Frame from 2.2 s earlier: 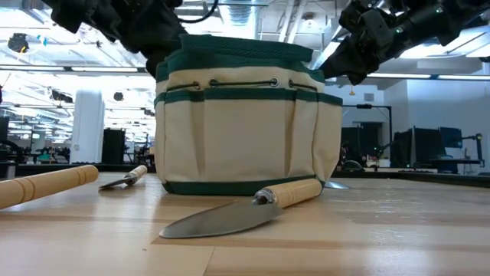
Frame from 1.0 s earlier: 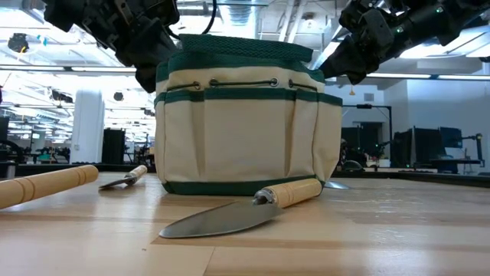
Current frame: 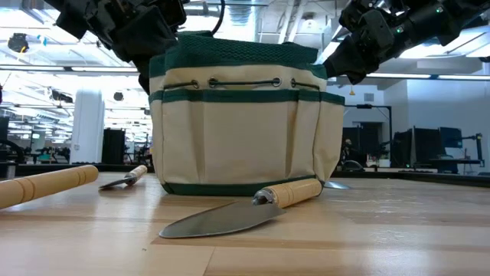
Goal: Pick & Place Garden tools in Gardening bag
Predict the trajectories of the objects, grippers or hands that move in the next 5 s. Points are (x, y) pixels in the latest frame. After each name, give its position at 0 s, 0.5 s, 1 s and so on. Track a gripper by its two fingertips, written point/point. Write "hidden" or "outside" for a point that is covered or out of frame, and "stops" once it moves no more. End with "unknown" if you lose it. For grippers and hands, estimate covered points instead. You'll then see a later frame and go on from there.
robot's left gripper: (188, 66)/(188, 66) (187, 36)/(187, 35) (195, 40)/(194, 39) (170, 45)/(170, 45) (165, 48)/(165, 48) (173, 78)/(173, 77) (175, 71)/(175, 71) (176, 72)/(176, 71) (182, 67)/(181, 67) (180, 65)/(180, 64) (181, 19)/(180, 19)
robot's right gripper: (312, 76)/(312, 76) (312, 77)/(312, 77) (302, 33)/(302, 33) (252, 42)/(252, 42) (214, 60)/(214, 60) (213, 60)/(213, 60) (201, 91)/(201, 91) (210, 88)/(210, 88) (237, 96)/(237, 96) (214, 94)/(214, 94) (239, 50)/(239, 50)

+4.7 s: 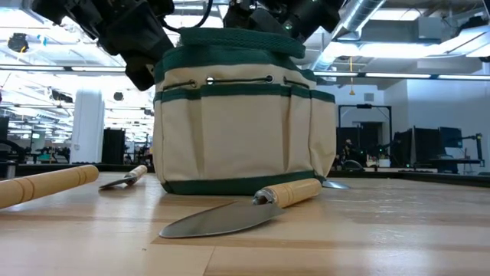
narrow wooden-handled trowel: (318, 182) (318, 182) (318, 182) (318, 182) (318, 182) (318, 182) (318, 182) (316, 181) (314, 181) (340, 181) (342, 181)
robot's left gripper: (180, 63)/(180, 62) (171, 23)/(171, 23) (155, 27)/(155, 26) (153, 12)/(153, 12) stops
robot's right gripper: (219, 95)/(219, 95) (252, 37)/(252, 37) (302, 70)/(302, 70) (346, 121)/(346, 121) (346, 127)/(346, 127) (345, 128)/(345, 128) (339, 156)/(342, 157) (316, 177)/(324, 180) (309, 183)/(316, 184) (346, 178)/(346, 178) (358, 160)/(358, 160)

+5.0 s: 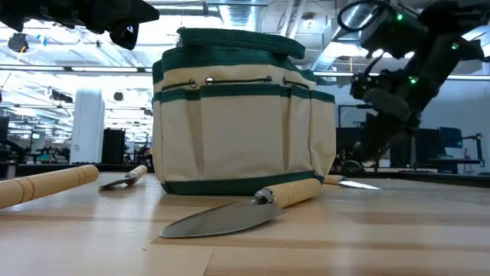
narrow wooden-handled trowel: (342, 181) (341, 181) (339, 181) (340, 181) (357, 181) (375, 153) (388, 109) (382, 83) (376, 76) (372, 74) (368, 71)
robot's left gripper: (157, 13)/(156, 13) (156, 13)/(156, 13) (157, 13)/(156, 13) (157, 13)/(156, 13) (156, 13)/(156, 13) (156, 14)/(156, 13) (156, 14)/(156, 14) (156, 15)/(156, 15) (152, 32)/(152, 32) stops
robot's right gripper: (358, 160)/(358, 160) (341, 167)/(345, 168) (333, 182)/(343, 184) (331, 182)/(336, 183) (336, 184)/(338, 184) (362, 153)/(363, 153) (378, 107)/(377, 106) (370, 90)/(368, 88) (384, 57)/(379, 57) (374, 71)/(368, 71) (362, 77)/(356, 78)

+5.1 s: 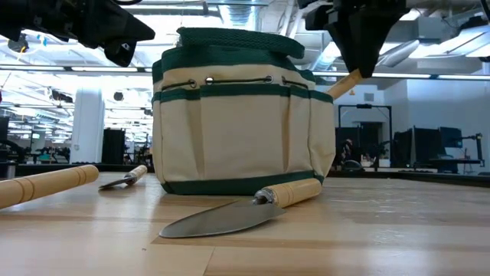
narrow wooden-handled trowel: (367, 71) (360, 75) (352, 80) (349, 103) (352, 155) (354, 186) stops
robot's right gripper: (361, 78)/(354, 78) (348, 76)/(343, 76) (351, 83)/(344, 83) (345, 92)/(320, 87) (329, 66)/(319, 65) (320, 45)/(320, 45) (336, 87)/(336, 87) (360, 141)/(360, 141) (365, 166)/(365, 166) (366, 161)/(368, 166) (361, 159)/(374, 181)

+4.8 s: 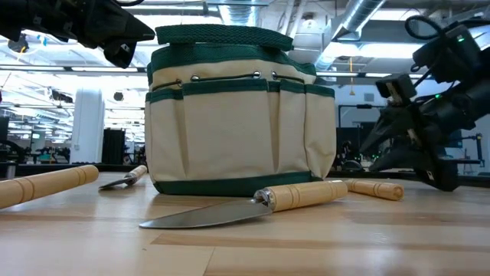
narrow wooden-handled trowel: (354, 186) (354, 186) (354, 186) (323, 186) (327, 186) (346, 187) (381, 188) (417, 189) (417, 184) (415, 171) (399, 118)
robot's left gripper: (152, 34)/(152, 33) (152, 33)/(152, 33) (152, 33)/(152, 33) (152, 34)/(152, 34) (148, 52)/(147, 51) (149, 47)/(149, 47) stops
robot's right gripper: (362, 159)/(371, 176) (362, 165)/(375, 183) (357, 173)/(370, 189) (330, 186)/(345, 200) (341, 200)/(351, 207) (344, 200)/(355, 209) (396, 201)/(404, 204) (417, 201)/(425, 203) (419, 201)/(425, 202) (406, 181)/(410, 182) (393, 126)/(396, 128)

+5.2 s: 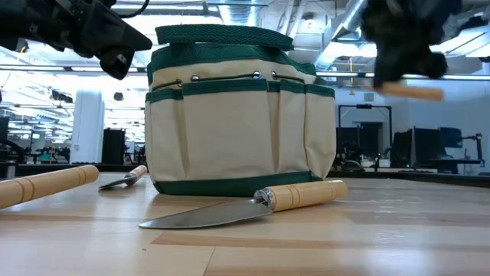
narrow wooden-handled trowel: (387, 89) (316, 37) (288, 34) (260, 31) (238, 29) (238, 29) (238, 30) (238, 29) (233, 25) (199, 13) (170, 4)
robot's left gripper: (150, 43)/(150, 42) outside (167, 1)/outside (179, 3)/outside (189, 18)/(187, 1) (202, 18)/(201, 1) (205, 17)/(204, 9) (205, 15)/(205, 15) (204, 8)/(204, 8) (179, 0)/(179, 0) outside
robot's right gripper: (373, 88)/(376, 91) (311, 38)/(312, 40) (268, 45)/(269, 45) (244, 39)/(244, 39) (242, 38)/(243, 38) (242, 39)/(243, 38) (242, 41)/(243, 40) (243, 42)/(243, 41) (245, 38)/(247, 36) outside/(307, 1) outside

